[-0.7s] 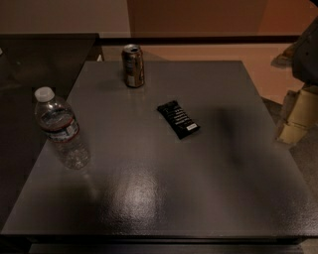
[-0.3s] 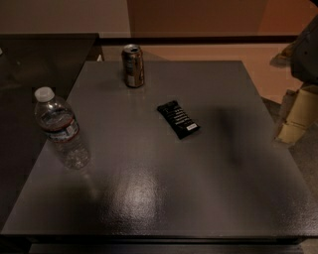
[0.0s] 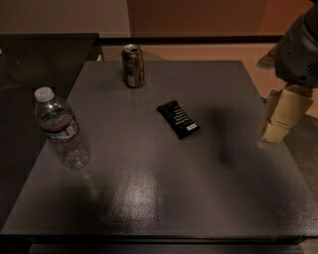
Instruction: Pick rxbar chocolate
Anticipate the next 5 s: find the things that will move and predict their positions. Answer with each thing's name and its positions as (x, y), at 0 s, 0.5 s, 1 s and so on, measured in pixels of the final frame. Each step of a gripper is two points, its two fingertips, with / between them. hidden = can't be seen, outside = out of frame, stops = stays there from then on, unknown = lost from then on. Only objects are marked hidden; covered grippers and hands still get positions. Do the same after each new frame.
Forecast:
robot gripper: (265, 145)/(260, 64) (236, 144)/(245, 68) (210, 139)/(236, 74) (186, 132)/(231, 81) (170, 129)/(223, 87) (158, 129)/(214, 94) (150, 131)/(206, 98) (148, 135)/(202, 102) (150, 135)/(199, 106) (156, 133)/(195, 110) (163, 128)/(191, 112)

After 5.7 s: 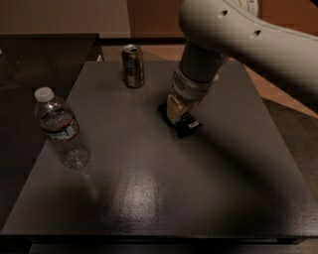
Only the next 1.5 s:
black rxbar chocolate bar: (179, 118) (183, 106) (189, 96) (197, 88)
robot gripper: (173, 122)/(187, 113) (177, 111)/(187, 103) (183, 98)/(190, 93) (193, 85)/(199, 84)

